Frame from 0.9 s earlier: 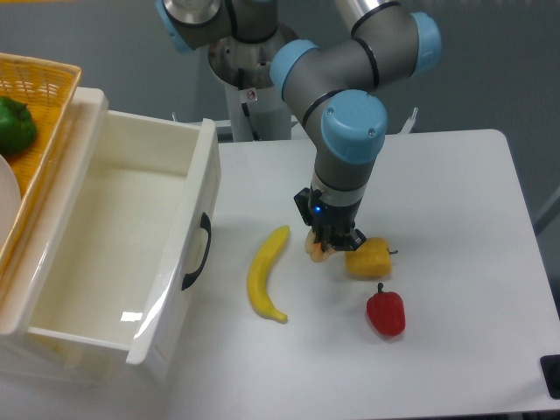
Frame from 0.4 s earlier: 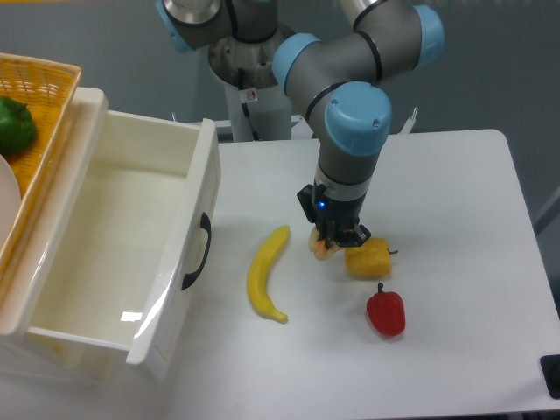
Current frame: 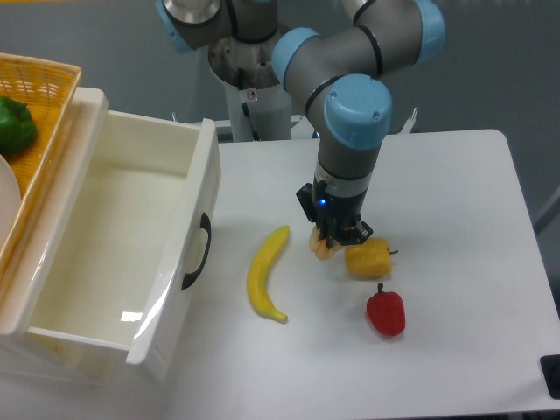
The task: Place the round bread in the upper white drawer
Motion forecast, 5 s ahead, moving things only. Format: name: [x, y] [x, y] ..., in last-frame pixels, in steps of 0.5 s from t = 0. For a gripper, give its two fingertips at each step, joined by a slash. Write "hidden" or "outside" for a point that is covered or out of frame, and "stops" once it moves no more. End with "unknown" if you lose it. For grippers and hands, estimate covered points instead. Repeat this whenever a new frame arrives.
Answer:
round bread: [327, 241] [315, 236] [296, 218] [258, 209] [221, 200] [183, 191] [174, 209] [165, 228] [156, 244] [149, 250] [141, 256]
gripper: [328, 242]/[325, 239] [313, 238]/[309, 236] [295, 220]/[291, 218] [265, 206]/[260, 205] [218, 199]/[213, 197] [184, 193]/[178, 191] [156, 200]/[140, 192] [140, 207]/[114, 192] [144, 207]/[107, 187] [148, 207]/[108, 184] [210, 212]/[156, 188]

